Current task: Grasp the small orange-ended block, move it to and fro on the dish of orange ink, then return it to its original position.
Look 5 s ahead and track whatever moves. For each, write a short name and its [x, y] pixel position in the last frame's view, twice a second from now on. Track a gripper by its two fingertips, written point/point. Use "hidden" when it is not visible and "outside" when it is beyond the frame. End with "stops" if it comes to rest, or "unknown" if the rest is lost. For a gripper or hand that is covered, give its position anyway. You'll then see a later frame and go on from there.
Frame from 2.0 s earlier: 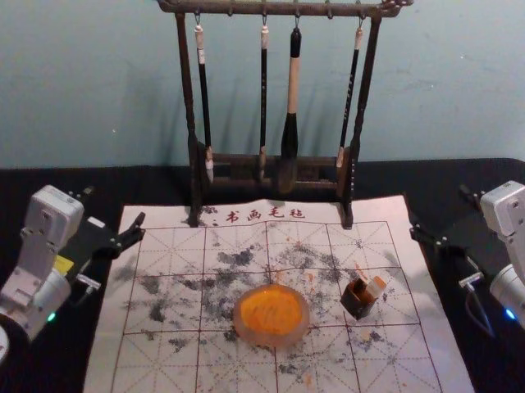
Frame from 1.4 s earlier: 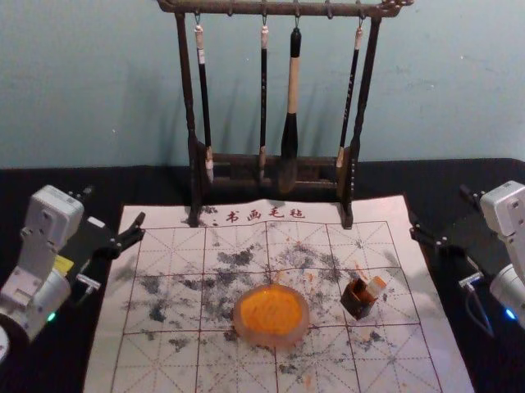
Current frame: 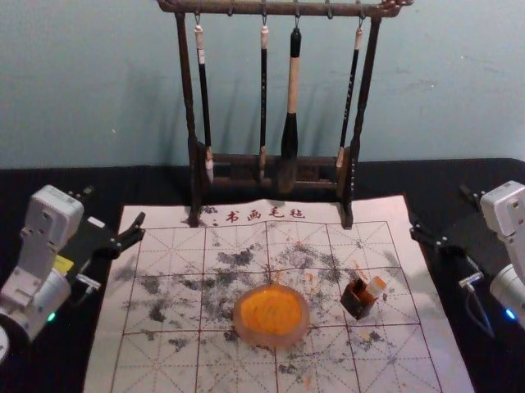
robot's right gripper: [413, 213]/[461, 187] [426, 204]/[476, 181] [414, 240]/[459, 209] [385, 290]/[422, 253] [373, 299]/[408, 265] [364, 301]/[398, 268] [360, 302]/[393, 270] [356, 301]/[390, 269] [355, 301]/[389, 269] [356, 301]/[389, 269] [360, 296]/[384, 273]

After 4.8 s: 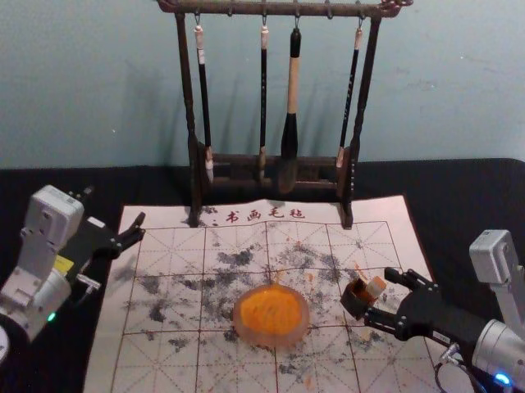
small orange-ended block: [367, 294] [367, 294] [367, 295] [368, 293] [370, 287] [368, 271] [360, 258] [330, 275] [309, 292] [295, 300] [287, 303]
robot's right gripper: [357, 299]/[387, 270] [365, 291]/[379, 277] [372, 287]/[377, 283] [372, 287]/[376, 283] [373, 280]/[378, 276] [378, 261]/[382, 257] [361, 250]/[365, 245] [331, 268]/[334, 262] [309, 287]/[312, 280] [294, 293]/[297, 286] [284, 296]/[287, 289]

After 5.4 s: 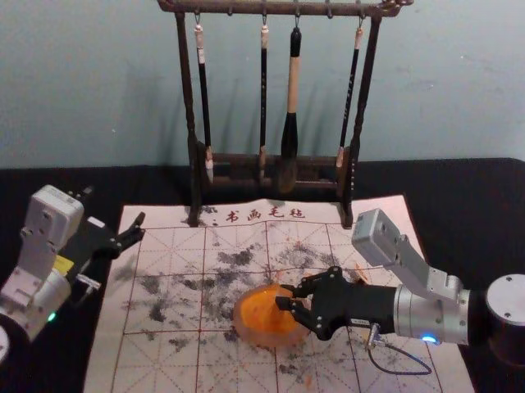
small orange-ended block: [281, 305] [273, 304] [268, 300] [276, 295] [286, 293] [288, 303] [278, 309] [271, 303] [274, 294] [284, 291] [293, 296]
robot's right gripper: [279, 297]/[281, 290] [271, 296]/[274, 290] [265, 294]/[267, 287] [272, 285]/[274, 279] [286, 286]/[288, 280] [286, 297]/[289, 291] [275, 304]/[277, 297] [268, 297]/[271, 291] [273, 287]/[275, 281] [284, 285]/[286, 279] [293, 290]/[296, 284]

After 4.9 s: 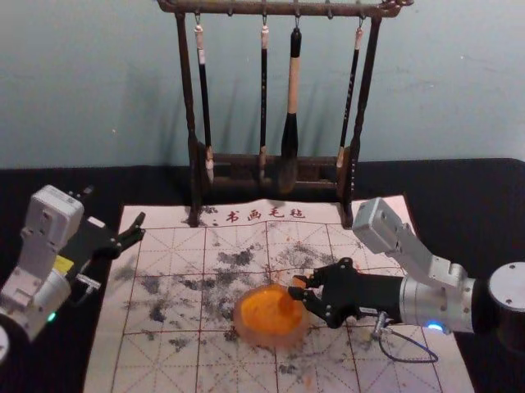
small orange-ended block: [294, 294] [291, 304] [285, 309] [277, 308] [279, 296] [289, 297] [296, 303] [285, 310] [277, 305] [281, 306] [285, 307]
robot's right gripper: [292, 288]/[295, 282] [293, 300]/[296, 294] [284, 306]/[286, 300] [276, 301]/[278, 295] [279, 290]/[281, 284] [292, 289]/[294, 282] [296, 298]/[298, 291] [284, 307]/[286, 300] [277, 300]/[280, 293] [287, 289]/[289, 283] [294, 300]/[296, 294]

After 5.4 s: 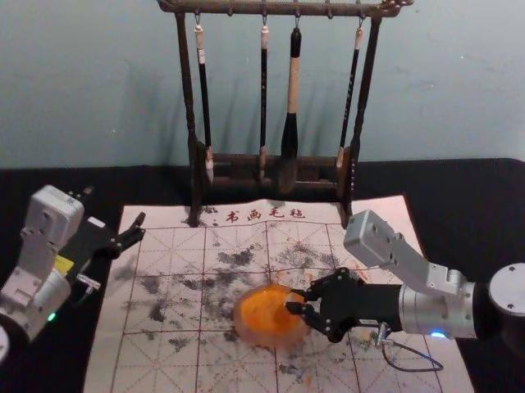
small orange-ended block: [289, 308] [289, 300] [304, 288] [341, 271] [372, 270] [381, 278] [378, 285] [373, 290] [366, 293] stops
robot's right gripper: [289, 302]/[292, 296] [289, 295]/[291, 289] [297, 286]/[299, 279] [339, 261]/[342, 254] [381, 263]/[384, 257] [386, 274]/[390, 268] [383, 280]/[386, 274] [377, 287]/[380, 281] [371, 290]/[374, 284] stops

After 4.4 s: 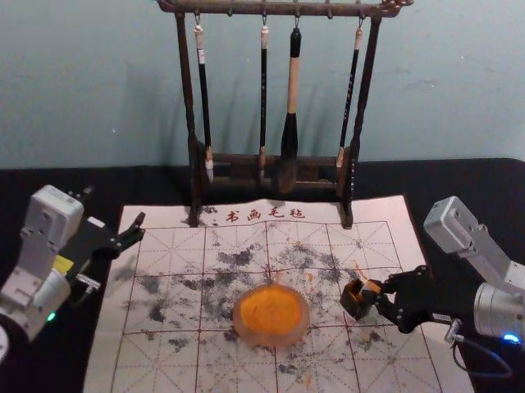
robot's right gripper: [366, 291]/[369, 286] [366, 291]/[369, 285] [365, 292]/[370, 283] [357, 302]/[374, 273] [359, 282]/[388, 242] [417, 241]/[465, 212] [435, 256]/[486, 231] stops

